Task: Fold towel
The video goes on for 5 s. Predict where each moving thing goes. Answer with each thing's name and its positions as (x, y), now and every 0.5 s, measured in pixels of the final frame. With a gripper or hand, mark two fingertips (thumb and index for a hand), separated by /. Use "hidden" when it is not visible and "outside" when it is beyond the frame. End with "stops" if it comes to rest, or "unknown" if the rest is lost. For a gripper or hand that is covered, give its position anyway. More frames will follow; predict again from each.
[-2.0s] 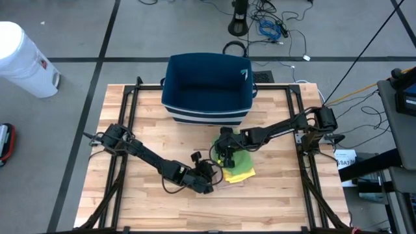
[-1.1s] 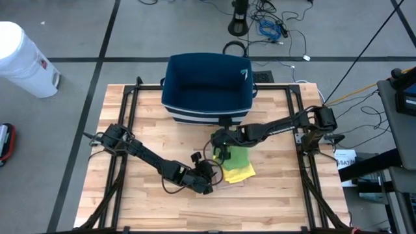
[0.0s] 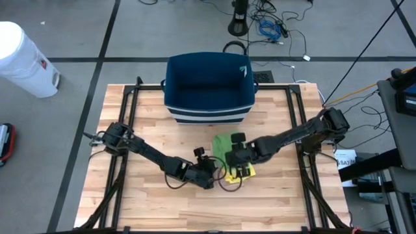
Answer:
green towel: (230, 152) (231, 151) (231, 151) (231, 151) (230, 153) (229, 155) (230, 158) (230, 162) (229, 164) stops
yellow towel: (235, 165) (235, 165) (235, 165) (235, 165) (236, 167) (236, 169) (236, 172) (238, 175) (239, 177) stops
pinkish beige towel: (228, 172) (228, 172) (228, 172) (228, 173) (229, 174) (230, 177) (232, 180) (233, 184) (234, 186) stops
robot's left gripper: (216, 161)/(217, 168) (219, 162)/(220, 169) (221, 161)/(222, 167) (221, 164)/(222, 168) (222, 168)/(222, 169) (227, 172)/(227, 173) (228, 181)/(228, 182) (229, 181)/(229, 182) (228, 186)/(228, 186) (227, 190)/(224, 198) (228, 181)/(226, 190)
robot's right gripper: (232, 159)/(231, 152) (234, 169)/(232, 163) (236, 169)/(233, 160) (235, 160)/(235, 159) (234, 153)/(234, 153) (235, 157)/(235, 157) (235, 157)/(235, 157) (243, 161)/(243, 157) (246, 180)/(244, 173) (246, 185)/(242, 174) (238, 187)/(235, 175)

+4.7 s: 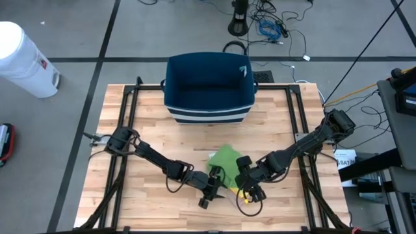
robot's left gripper: (227, 190)/(224, 198) (228, 179)/(227, 188) (222, 185)/(219, 192) (222, 179)/(218, 185) (220, 183)/(215, 188) (221, 173)/(216, 183) (220, 173)/(215, 183) (220, 170)/(214, 180) (221, 167)/(218, 174) (220, 171)/(220, 172) (218, 168)/(218, 169)
robot's right gripper: (244, 190)/(239, 178) (238, 190)/(235, 178) (239, 193)/(236, 182) (236, 194)/(233, 183) (232, 187)/(230, 176) (229, 181)/(229, 170) (231, 179)/(231, 169) (226, 186)/(225, 175) (223, 188)/(223, 178) (228, 194)/(226, 183) (239, 203)/(234, 192)

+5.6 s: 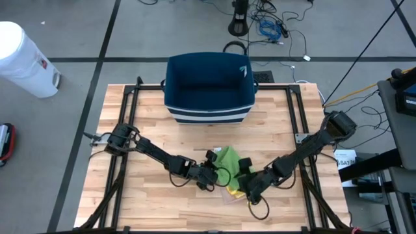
green towel: (232, 169) (232, 169) (232, 169) (232, 169) (232, 164) (232, 154) (227, 136) (220, 115) (217, 99) (217, 87) (214, 82)
yellow towel: (238, 181) (238, 181) (238, 181) (237, 180) (237, 174) (237, 164) (233, 146) (227, 123) (224, 108) (223, 98) (221, 92)
pinkish beige towel: (235, 187) (235, 187) (235, 187) (234, 186) (234, 182) (234, 171) (231, 153) (226, 129) (222, 115) (220, 106) (218, 100)
robot's left gripper: (219, 168)/(219, 169) (219, 168)/(219, 168) (219, 167)/(219, 168) (219, 167)/(219, 168) (219, 167)/(219, 167) (222, 158)/(222, 158) (215, 140)/(215, 140) (207, 113)/(207, 113) (206, 102)/(206, 103) (206, 85)/(206, 85) (208, 77)/(208, 77)
robot's right gripper: (237, 190)/(234, 178) (243, 193)/(239, 180) (242, 198)/(238, 187) (239, 195)/(236, 186) (237, 186)/(236, 185) (240, 173)/(240, 173) (240, 154)/(240, 153) (237, 123)/(237, 123) (232, 115)/(232, 114) (229, 108)/(229, 108) (228, 98)/(228, 97)

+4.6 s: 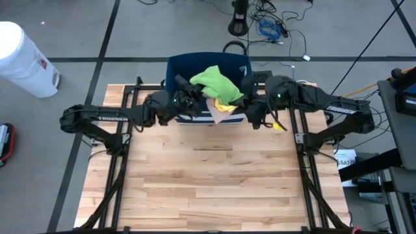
green towel: (216, 84) (213, 81) (210, 78) (208, 78) (210, 92) stops
yellow towel: (223, 96) (221, 92) (218, 87) (217, 84) (216, 95) (219, 99) stops
pinkish beige towel: (220, 104) (218, 99) (216, 93) (214, 90) (214, 99) (216, 97) stops
hand on the right: outside outside outside (255, 222)/(264, 216) (255, 222)/(264, 218) (258, 224)/(266, 220) (274, 232)/(277, 225) outside outside outside outside
robot's left gripper: (208, 83)/(208, 83) (206, 74)/(206, 74) (197, 72)/(197, 72) (195, 80)/(195, 80) (198, 81)/(197, 87) (199, 78)/(198, 84) (202, 73)/(203, 81) (188, 97)/(188, 105) (170, 97)/(170, 106) (163, 99)/(164, 108) (160, 108)/(161, 115)
robot's right gripper: (228, 106)/(228, 106) (226, 95)/(226, 95) (224, 84)/(224, 83) (227, 89)/(226, 86) (228, 90)/(225, 84) (228, 88)/(225, 81) (235, 89)/(232, 81) (262, 114)/(257, 106) (273, 120)/(269, 114) (286, 122)/(282, 116) (289, 127)/(286, 121)

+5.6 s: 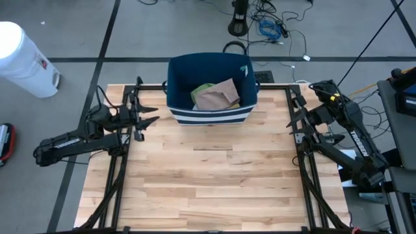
robot's right gripper: (288, 131)/(285, 126) (291, 137)/(289, 133) (300, 147)/(298, 144) (291, 131)/(291, 127) (302, 94)/(305, 91) (346, 73)/(351, 70) (332, 81)/(333, 80) (298, 97)/(298, 97) (272, 112)/(272, 112) (264, 128)/(264, 128) (264, 143)/(264, 142)

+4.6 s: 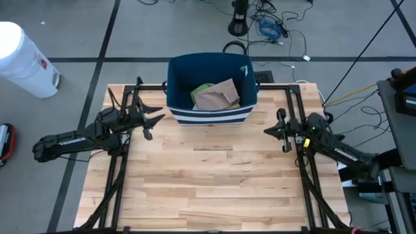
robot's left gripper: (164, 108)/(166, 115) (161, 104)/(164, 110) (152, 110)/(154, 116) (162, 117)/(163, 123) stops
robot's right gripper: (263, 131)/(263, 131) (264, 144)/(264, 144) stops

